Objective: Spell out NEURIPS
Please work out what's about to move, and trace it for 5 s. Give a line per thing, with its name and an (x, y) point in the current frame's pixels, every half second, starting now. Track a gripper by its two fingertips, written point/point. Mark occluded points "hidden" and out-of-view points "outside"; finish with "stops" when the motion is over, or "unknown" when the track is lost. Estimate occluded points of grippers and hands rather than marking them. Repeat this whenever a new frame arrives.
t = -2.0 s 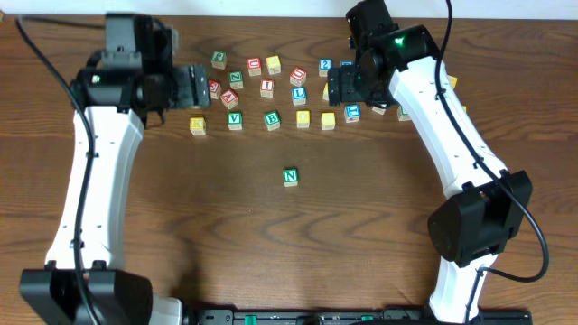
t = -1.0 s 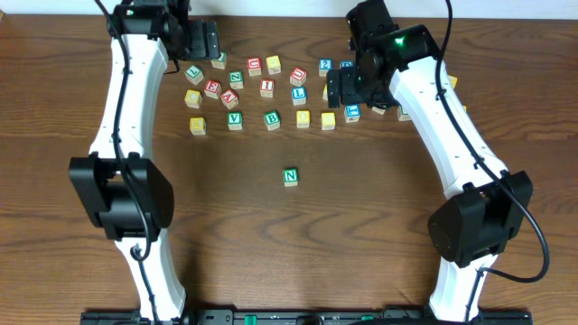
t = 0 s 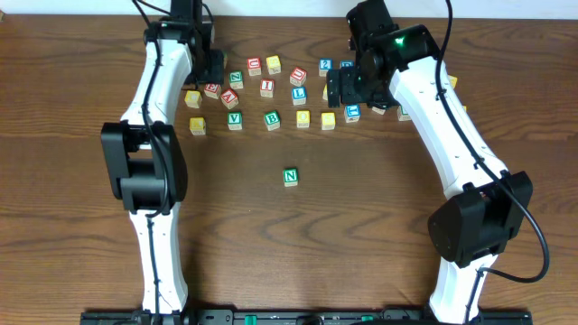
red E letter block: (213, 88) (213, 88) (213, 88) (213, 89) (213, 89) (212, 79) (217, 60) (277, 109) (309, 149) (315, 169) (312, 172)
robot's left gripper: (206, 75)/(226, 75) (208, 76)/(228, 76) (211, 84)/(230, 84) (214, 87)/(227, 86) (215, 87)/(224, 86) (209, 67)/(219, 66) (222, 48)/(233, 48) (284, 98)/(296, 99) (315, 145)/(327, 147) (320, 167)/(331, 168) (316, 171)/(327, 170)
robot's right gripper: (334, 98)/(379, 97) (334, 98)/(379, 97) (334, 98)/(379, 97) (335, 97)/(380, 97) (335, 96)/(380, 96) (337, 95)/(383, 94) (372, 78)/(417, 83) (411, 74)/(456, 86) (414, 75)/(460, 87) stops

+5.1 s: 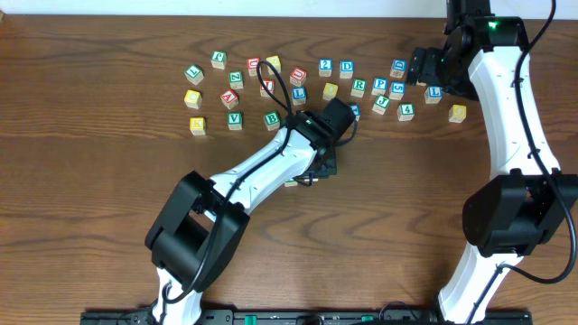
robot's left gripper: (316, 171)/(327, 170) (316, 175)/(326, 174) (318, 173)/(328, 172) (318, 172)/(328, 171) (318, 171)/(328, 170) (315, 171)/(331, 170) (313, 171)/(334, 169) (310, 165)/(341, 164) (290, 138)/(325, 136) (279, 164)/(311, 160) (279, 175)/(310, 172)

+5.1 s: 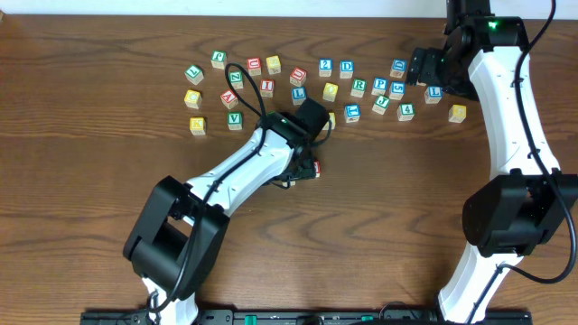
robot's left gripper: (279, 176)/(310, 172) (284, 177)/(311, 173) (283, 180)/(309, 176) (287, 181)/(306, 177) (287, 180)/(301, 177) (291, 167)/(304, 166) (292, 172)/(305, 172) (294, 170)/(306, 170) stops

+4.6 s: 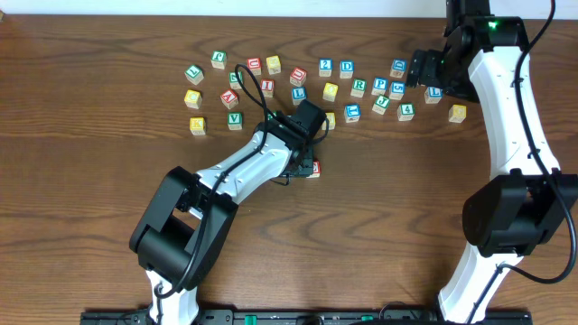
robot's left gripper: (293, 167)/(309, 167) (294, 167)/(307, 167) (291, 170)/(307, 169) (288, 156)/(305, 156) (311, 155)/(328, 157) (317, 163)/(334, 163) (319, 169)/(336, 169) (318, 168)/(335, 169) (316, 167)/(333, 167) (316, 165)/(334, 166) (317, 169)/(331, 170)

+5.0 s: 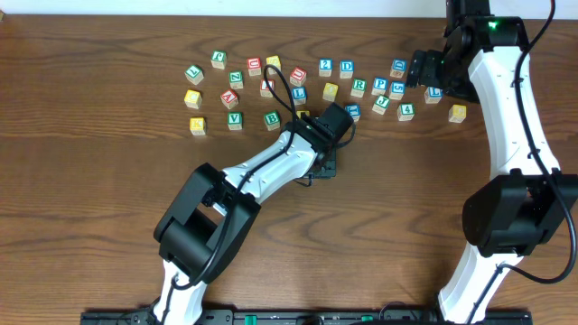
robot's left gripper: (317, 169)/(331, 170) (316, 171)/(329, 171) (309, 167)/(321, 167) (306, 168)/(323, 168) (305, 166)/(323, 165) (305, 160)/(324, 160) (291, 145)/(311, 146) (257, 138)/(277, 137) stops

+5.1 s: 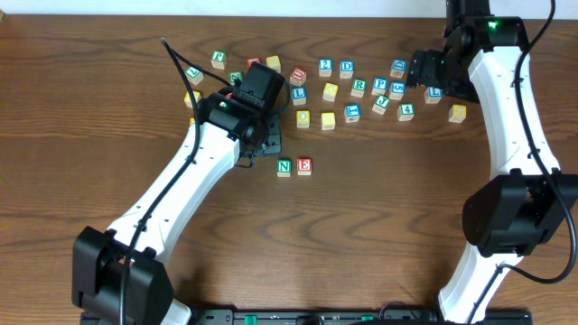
robot's left gripper: (255, 140)/(278, 139) (241, 109)/(266, 108) (204, 83)/(231, 80) (195, 89)/(225, 85) stops
robot's right gripper: (414, 81)/(460, 93) (414, 81)/(460, 93) (415, 75)/(461, 86) (398, 65)/(443, 72) (327, 52)/(371, 43) (290, 62)/(324, 47) (287, 67)/(319, 53) (285, 71)/(317, 58) (285, 76)/(313, 65) (287, 76)/(311, 68) (290, 78)/(307, 72)

